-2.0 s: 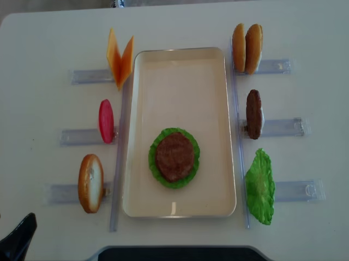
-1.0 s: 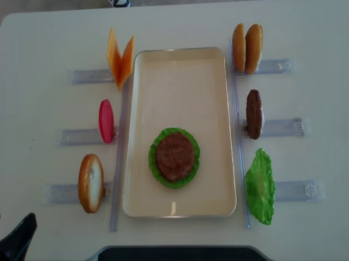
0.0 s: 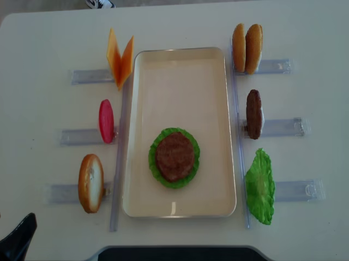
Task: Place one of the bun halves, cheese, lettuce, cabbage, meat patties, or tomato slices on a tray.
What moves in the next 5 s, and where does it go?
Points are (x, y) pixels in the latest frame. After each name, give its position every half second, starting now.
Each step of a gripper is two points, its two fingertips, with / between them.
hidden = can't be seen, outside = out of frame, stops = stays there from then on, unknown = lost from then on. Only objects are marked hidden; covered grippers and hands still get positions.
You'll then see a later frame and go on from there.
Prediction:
black robot gripper: (33, 214)/(0, 215) (29, 203)/(0, 204) (25, 191)/(0, 194) (24, 161)/(0, 164) (34, 105)/(5, 108) (51, 63)/(22, 65) (65, 54)/(37, 57) (79, 47)/(52, 50) (93, 39)/(67, 43) (122, 43)/(95, 47) (135, 45)/(109, 49)

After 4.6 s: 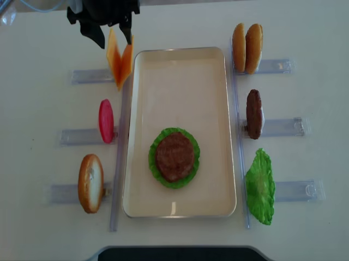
orange cheese slice: (126, 64) (126, 64) (126, 64) (126, 64) (126, 64) (126, 64) (126, 64) (126, 64) (126, 64) (125, 52) (125, 40)
black robot gripper: (130, 44)/(103, 48) (137, 45)/(112, 49) (142, 49)/(118, 54) (144, 58)/(120, 61) (142, 60)/(119, 64) (141, 60)/(120, 64) (140, 61)/(122, 64) (138, 62)/(124, 64) (136, 62)/(126, 64) (131, 48)/(123, 49) (126, 33)/(121, 34)

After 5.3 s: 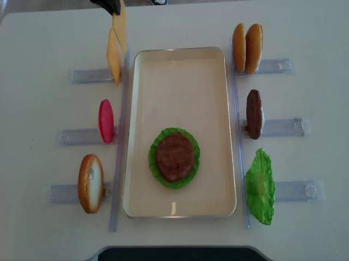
orange cheese slice: (119, 25) (101, 35) (84, 99) (85, 132) (110, 130) (153, 124) (162, 142) (163, 150) (166, 146) (170, 142) (171, 143)
black robot gripper: (119, 14)/(115, 15) (99, 28)/(94, 29) (81, 95)/(75, 96) (82, 127)/(76, 129) (105, 125)/(99, 129) (146, 117)/(141, 122) (155, 136)/(150, 141) (156, 145)/(151, 150) (159, 141)/(154, 146) (162, 137)/(158, 143) (163, 138)/(158, 143)

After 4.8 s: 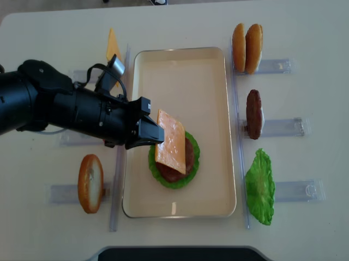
orange cheese slice: (171, 142) (171, 144) (171, 145) (171, 145) (169, 147) (166, 152) (165, 154) stops
black robot gripper: (163, 136)/(158, 142) (164, 139)/(159, 144) (164, 140)/(159, 145) (164, 140)/(159, 145) (163, 142)/(155, 148) (164, 143)/(148, 153) (162, 145)/(143, 156) (159, 147)/(137, 157) (150, 130)/(126, 136) (135, 84)/(108, 87) (109, 68)/(81, 70)

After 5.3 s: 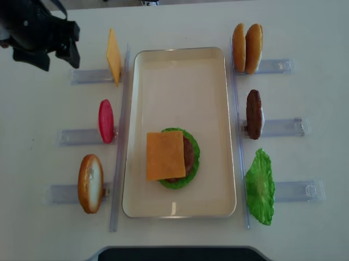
black robot gripper: (77, 67)/(47, 70) (33, 80)/(2, 84) (30, 79)/(0, 82) outside outside (15, 176)/(0, 179) (23, 202)/(0, 204) (28, 208)/(0, 210) stops

